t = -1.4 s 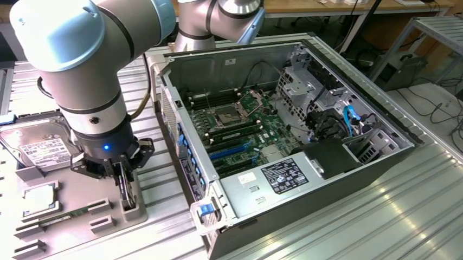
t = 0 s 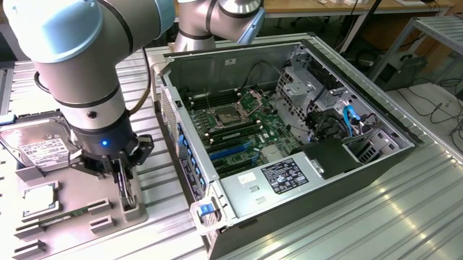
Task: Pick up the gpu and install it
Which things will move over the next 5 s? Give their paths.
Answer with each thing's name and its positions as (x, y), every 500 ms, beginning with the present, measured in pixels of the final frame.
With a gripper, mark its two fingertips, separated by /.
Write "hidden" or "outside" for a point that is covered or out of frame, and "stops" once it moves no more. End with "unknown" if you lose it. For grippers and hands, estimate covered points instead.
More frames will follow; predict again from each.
graphics card: (123, 181) (121, 176) (119, 171) (117, 166) (117, 165) (114, 157) (112, 151) (111, 148) (110, 144) (109, 140) (107, 133)
gripper: (130, 176)/(120, 178) (129, 172)/(118, 175) (127, 167)/(116, 169) (125, 162)/(114, 164) (125, 160)/(114, 163) (122, 152)/(111, 155) (120, 146)/(108, 149) (118, 141)/(106, 144) (118, 143)/(106, 146) (118, 140)/(105, 143) (115, 131)/(102, 134)

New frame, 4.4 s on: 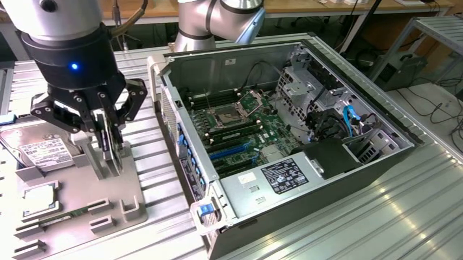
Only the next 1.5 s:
graphics card: (109, 142) (107, 134) (105, 127) (103, 119)
gripper: (118, 141)/(106, 144) (116, 133)/(102, 136) (113, 123)/(99, 126) (110, 116)/(96, 119)

